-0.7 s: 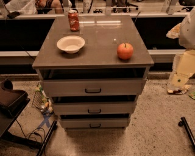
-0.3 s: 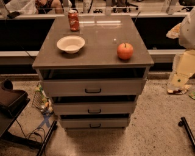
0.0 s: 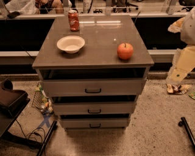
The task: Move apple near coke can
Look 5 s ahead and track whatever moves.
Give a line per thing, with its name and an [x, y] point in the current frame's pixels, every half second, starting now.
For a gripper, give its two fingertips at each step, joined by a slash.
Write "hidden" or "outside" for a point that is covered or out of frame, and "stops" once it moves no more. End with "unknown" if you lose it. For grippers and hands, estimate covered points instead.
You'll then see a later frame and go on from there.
robot gripper: [170, 82]/[169, 30] [164, 64]/[175, 18] [155, 56]/[173, 19] [146, 53]/[168, 27] [138, 54]/[161, 31] [131, 58]/[153, 35] [122, 63]/[143, 42] [117, 60]/[135, 43] [115, 56]/[128, 43] [115, 54]/[124, 44] [114, 54]/[123, 44]

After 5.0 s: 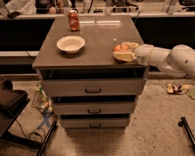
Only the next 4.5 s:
red apple: [122, 53] [118, 43] [115, 32] [107, 28] [103, 22] [100, 12] [98, 16] [94, 20] [90, 26] [90, 26]
robot gripper: [114, 54]/[123, 44] [111, 43]/[119, 35] [108, 32]/[116, 25] [101, 27]/[108, 23] [97, 21]/[104, 17] [94, 11]/[101, 7] [91, 14]/[99, 10] [88, 20]/[95, 15] [84, 25]/[91, 21] [83, 26]/[90, 21]

